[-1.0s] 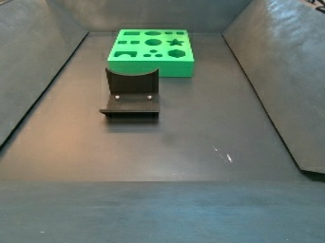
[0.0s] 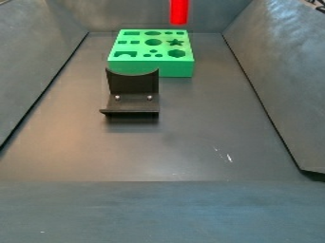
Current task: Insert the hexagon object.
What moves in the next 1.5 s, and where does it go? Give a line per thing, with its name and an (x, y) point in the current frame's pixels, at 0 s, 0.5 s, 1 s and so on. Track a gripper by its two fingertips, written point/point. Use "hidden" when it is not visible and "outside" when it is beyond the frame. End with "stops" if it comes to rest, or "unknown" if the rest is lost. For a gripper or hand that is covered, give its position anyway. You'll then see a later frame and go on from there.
red hexagonal peg: (179, 3) (178, 23) (179, 34) (179, 44)
robot gripper: outside (168, 20)/(189, 20) (169, 31)/(190, 31) (169, 41)/(189, 41)

